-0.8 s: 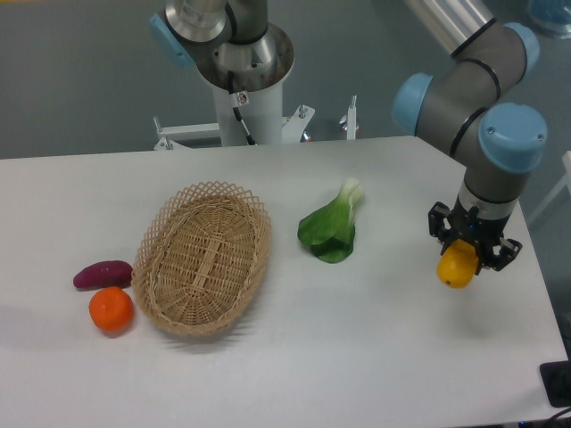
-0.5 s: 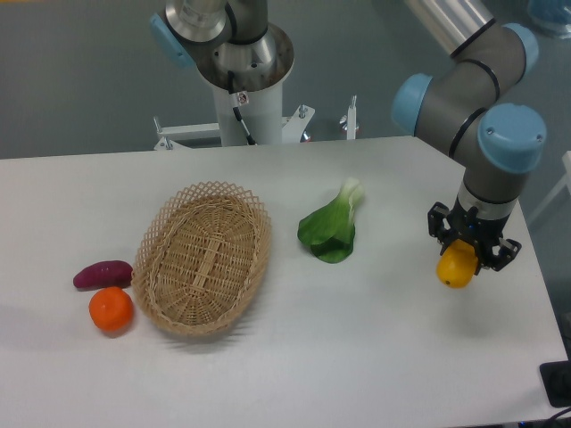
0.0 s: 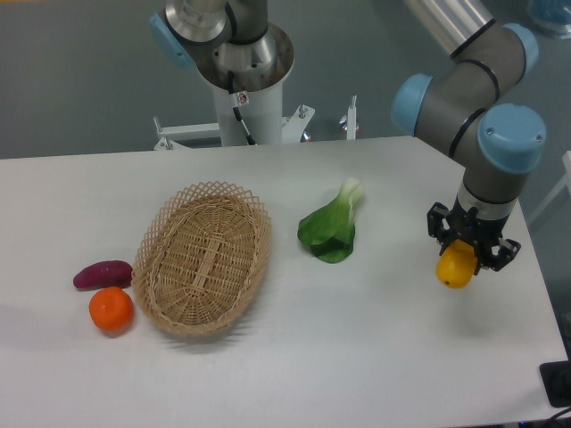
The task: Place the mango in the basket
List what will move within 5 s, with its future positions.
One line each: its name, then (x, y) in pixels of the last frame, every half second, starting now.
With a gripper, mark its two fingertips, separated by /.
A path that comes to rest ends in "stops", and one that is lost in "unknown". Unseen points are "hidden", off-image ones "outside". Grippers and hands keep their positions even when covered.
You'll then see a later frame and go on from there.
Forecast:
yellow mango: (458, 262) (445, 266) (409, 268) (364, 268) (307, 265) (251, 262) (209, 247) (188, 238) (183, 238) stops
gripper: (472, 267)/(450, 255) (458, 270)/(436, 258) (424, 271)/(403, 260) (379, 278)/(358, 266) (311, 271)/(292, 257) (265, 273)/(247, 259) (217, 257)/(203, 242) (194, 245)/(180, 229) (193, 252)/(166, 219) (214, 268)/(184, 237) (267, 279)/(229, 251)

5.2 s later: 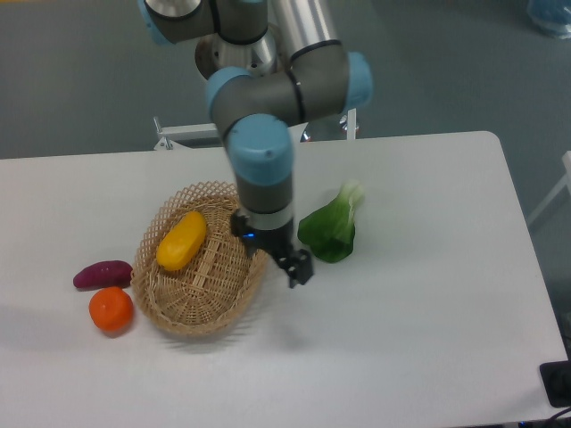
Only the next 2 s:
gripper: (293, 283)/(254, 255) (350, 282)/(309, 252) (396, 277)/(352, 248) (427, 271)/(383, 242) (443, 264)/(400, 234)

